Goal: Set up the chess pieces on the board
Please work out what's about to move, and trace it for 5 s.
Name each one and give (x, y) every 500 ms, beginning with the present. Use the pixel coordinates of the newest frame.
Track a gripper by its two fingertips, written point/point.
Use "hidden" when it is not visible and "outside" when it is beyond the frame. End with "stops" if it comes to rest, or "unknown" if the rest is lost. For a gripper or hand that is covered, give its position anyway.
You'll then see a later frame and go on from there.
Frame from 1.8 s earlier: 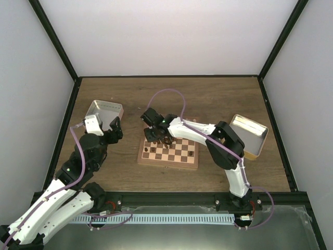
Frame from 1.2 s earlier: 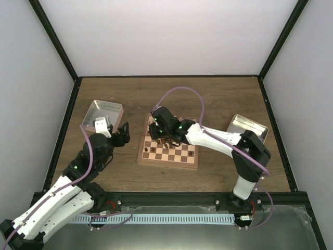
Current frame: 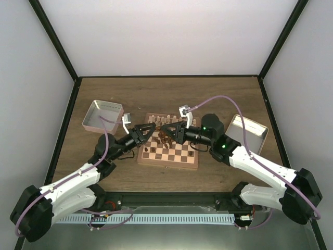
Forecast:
left gripper: (155, 123)/(156, 127) (155, 123)/(156, 126) (158, 127)/(158, 129) (160, 134)/(160, 137) (162, 142)/(162, 145) (162, 147)/(162, 151) (160, 148)/(162, 151) (159, 148)/(162, 151) (162, 142)/(165, 146) (159, 133)/(166, 138) (157, 126)/(168, 132)
right gripper: (161, 127)/(161, 129) (160, 126)/(160, 129) (163, 130)/(162, 133) (173, 134)/(173, 138) (181, 137)/(181, 141) (182, 136)/(182, 141) (182, 136)/(182, 141) (182, 136)/(182, 141) (180, 135)/(180, 139) (174, 125)/(174, 128) (167, 113)/(167, 115)

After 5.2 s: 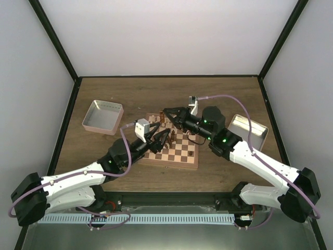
tall dark chess piece: (162, 117) (161, 118) (160, 117) (153, 121) (145, 125) (144, 124) (145, 124) (145, 125) (157, 130) (162, 134) (165, 136)
left gripper: (160, 123)/(170, 130) (160, 120)/(168, 125) (161, 120)/(163, 122) (153, 123)/(155, 125) (144, 126)/(147, 129) (144, 126)/(147, 128) (144, 126)/(147, 128) (145, 126)/(148, 128) (156, 131)/(158, 134) (161, 135)/(164, 138) (164, 136)/(166, 139)
right gripper: (163, 109)/(164, 112) (162, 110)/(163, 114) (163, 111)/(164, 114) (172, 131)/(174, 133) (181, 151)/(183, 153) (188, 158)/(191, 159) (188, 158)/(192, 159) (185, 156)/(189, 158) (173, 128)/(173, 132) (166, 128)/(166, 132) (162, 130)/(163, 133)

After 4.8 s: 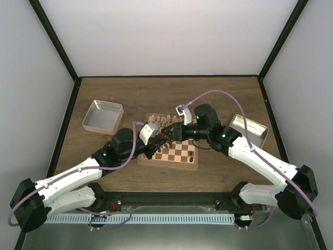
tall dark chess piece: (164, 135) (165, 136) (162, 134) (157, 123) (157, 123) (157, 123) (161, 122) (171, 131) hidden hidden hidden
left gripper: (164, 137)/(166, 140) (163, 135)/(166, 138) (156, 128)/(164, 136) (155, 122)/(159, 127) (155, 121)/(159, 126) (156, 121)/(160, 126) (158, 122)/(160, 124) (171, 131)/(172, 134) (182, 147)/(184, 150) (184, 156)/(187, 159) (183, 157)/(186, 159)
right gripper: (162, 130)/(162, 133) (162, 130)/(163, 133) (160, 129)/(161, 133) (158, 119)/(159, 123) (158, 118)/(159, 122) (159, 117)/(160, 122) (164, 115)/(166, 122) (194, 115)/(193, 124) (218, 119)/(212, 129) (227, 120)/(220, 131) (228, 120)/(220, 131)

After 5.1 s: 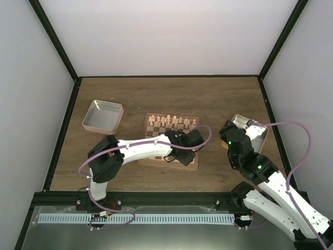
left gripper: (183, 157)/(186, 159) (183, 156)/(187, 160) (179, 147)/(181, 150) (163, 138)/(163, 143) (159, 139)/(160, 144) (159, 140)/(160, 144) (159, 139)/(159, 142) (156, 139)/(156, 142) (154, 143)/(154, 146) (163, 147)/(164, 150) (165, 149)/(167, 151)
right gripper: (228, 120)/(220, 131) (227, 120)/(220, 131) (219, 120)/(213, 131) (205, 122)/(201, 133) (200, 123)/(198, 134) (199, 123)/(198, 134) (190, 125)/(192, 135) (179, 129)/(183, 138) (181, 129)/(184, 138) (187, 126)/(188, 136) (195, 125)/(194, 136)

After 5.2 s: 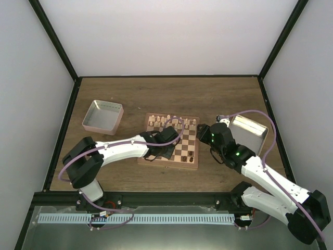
dark chess pawn: hidden hidden hidden hidden hidden hidden hidden (151, 140) (151, 139) (150, 150) (150, 155)
left gripper: (165, 149)/(168, 152) (167, 148)/(169, 151) (161, 146)/(163, 150) (150, 147)/(150, 151) (147, 148)/(147, 151) (146, 148)/(147, 151) (148, 143)/(148, 146) (149, 139)/(149, 143) (149, 138)/(149, 141) (150, 137)/(150, 142) (149, 144)/(149, 148)
right gripper: (198, 125)/(197, 136) (198, 125)/(197, 136) (196, 126)/(195, 136) (187, 129)/(188, 138) (176, 132)/(180, 140) (169, 133)/(172, 139) (161, 135)/(162, 138) (154, 137)/(155, 139) (151, 137)/(152, 139) (152, 137)/(152, 139) (155, 136)/(155, 139)

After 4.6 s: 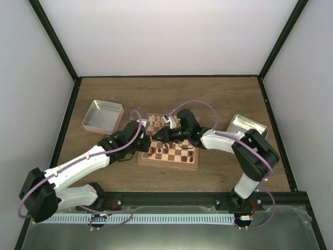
left gripper: (150, 137)/(150, 142) (149, 146)/(149, 150) (149, 151)/(151, 155) (150, 152)/(152, 156) (149, 146)/(149, 151) (152, 152)/(153, 156) (153, 155)/(154, 159) (153, 155)/(155, 158) (158, 151)/(159, 154) (165, 150)/(166, 152) (169, 144)/(169, 147)
right gripper: (152, 136)/(152, 139) (156, 136)/(156, 139) (159, 135)/(160, 139) (160, 136)/(162, 139) (162, 135)/(163, 139) (170, 136)/(171, 139) (174, 135)/(175, 139) (175, 135)/(175, 139) (171, 137)/(172, 141) (167, 146)/(168, 149) (169, 144)/(169, 147)

